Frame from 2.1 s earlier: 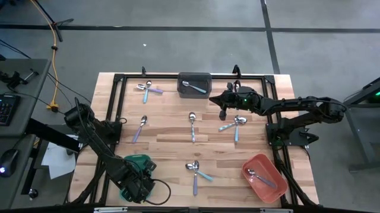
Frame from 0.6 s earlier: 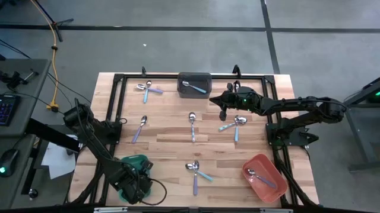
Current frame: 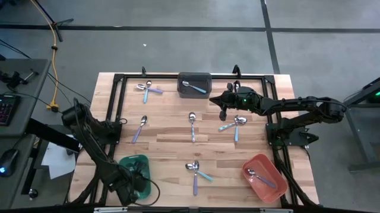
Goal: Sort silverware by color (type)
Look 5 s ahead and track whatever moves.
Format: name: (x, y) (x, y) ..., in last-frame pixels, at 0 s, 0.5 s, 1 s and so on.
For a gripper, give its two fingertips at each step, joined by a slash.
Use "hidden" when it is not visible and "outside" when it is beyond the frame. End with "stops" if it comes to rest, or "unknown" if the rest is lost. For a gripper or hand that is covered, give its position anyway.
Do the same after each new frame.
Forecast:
robot's left gripper: (143, 179)/(143, 179) (148, 166)/(148, 166) (152, 166)/(152, 166) (151, 163)/(151, 163) (159, 137)/(159, 137) (156, 121)/(157, 123) (159, 119)/(160, 121) (172, 108)/(172, 108) (176, 98)/(176, 98) (172, 105)/(172, 105) (173, 104)/(173, 104)
robot's right gripper: (209, 100)/(209, 100) (209, 100)/(209, 100) (209, 100)/(209, 100) (210, 100)/(210, 100) (208, 102)/(208, 102) (207, 106)/(207, 106) (207, 106)/(207, 106) (206, 104)/(206, 104) (203, 95)/(203, 95) (203, 100)/(203, 100) (213, 109)/(214, 109)

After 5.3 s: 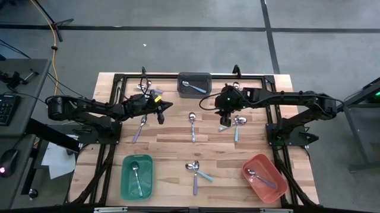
robot's left gripper: (173, 104)/(173, 104) (174, 106)/(174, 106) (175, 114)/(175, 114) (175, 113)/(175, 113) (175, 108)/(175, 108) (175, 108)/(175, 108) (175, 110)/(175, 110) (175, 110)/(175, 110) stops
robot's right gripper: (215, 114)/(216, 110) (214, 118)/(215, 113) (210, 121)/(210, 119) (208, 119)/(208, 119) (209, 128)/(209, 128) (205, 148)/(207, 144) (201, 167)/(204, 162) (201, 175)/(203, 169) (202, 171)/(203, 168) (201, 166)/(202, 163) (199, 164)/(199, 164)

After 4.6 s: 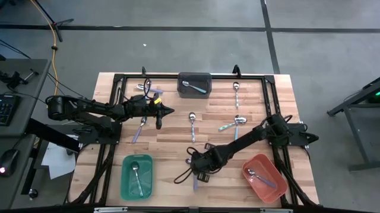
large blue-handled spoon: (198, 166) (196, 164) (194, 117) (195, 102) (196, 91) stops
robot's right gripper: (201, 165)/(202, 163) (198, 163)/(198, 163) (197, 117)/(197, 117) (201, 85)/(201, 85) (197, 87)/(197, 87) (197, 81)/(197, 81) (204, 92)/(204, 92) (227, 119)/(227, 118) (228, 129)/(228, 124) (227, 126)/(227, 126) (222, 122)/(222, 122)

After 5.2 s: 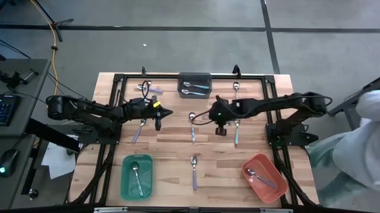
large green-handled spoon: (222, 120) (197, 114) (192, 114) (192, 115) (191, 116) (183, 119) (162, 140) (148, 159) (141, 172) (138, 180) (139, 181)
robot's left gripper: (173, 112)/(173, 112) (176, 116)/(176, 118) (180, 116)/(180, 122) (192, 114)/(192, 120) (196, 116)/(196, 117) (188, 119)/(188, 120) (163, 140)/(163, 140) (144, 172)/(144, 172) (140, 177)/(140, 177) (137, 176)/(139, 178) (140, 171)/(141, 171)
robot's right gripper: (212, 120)/(212, 120) (196, 112)/(196, 112) (192, 112)/(192, 112) (192, 114)/(192, 114) (192, 114)/(192, 114) (192, 109)/(192, 105) (193, 102)/(193, 102) stops

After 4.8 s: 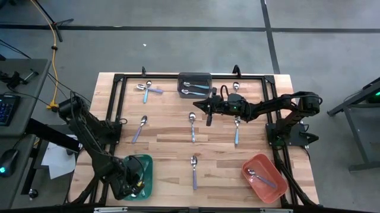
robot's left gripper: (138, 177)/(139, 178) (149, 148)/(149, 148) (153, 110)/(153, 110) (154, 97)/(154, 98) (156, 91)/(155, 96) (156, 88)/(155, 94) (163, 96)/(163, 97) (164, 93)/(164, 93) (156, 89)/(156, 89) (156, 90)/(156, 90) (161, 96)/(161, 96)

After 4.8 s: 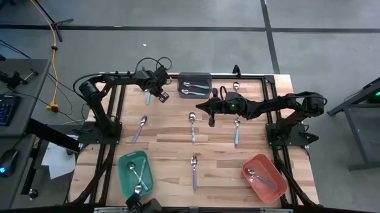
robot's left gripper: (159, 93)/(159, 93) (167, 96)/(167, 97) (166, 108)/(166, 108) (160, 118)/(160, 118) (160, 123)/(160, 123) stops
robot's right gripper: (196, 106)/(196, 106) (196, 107)/(196, 107) (188, 105)/(189, 104) (171, 102)/(173, 97) (161, 98)/(162, 93) (162, 96)/(164, 91) (159, 95)/(161, 91) (154, 87)/(154, 87) (160, 90)/(160, 90) (161, 94)/(163, 90) (162, 95)/(164, 91)

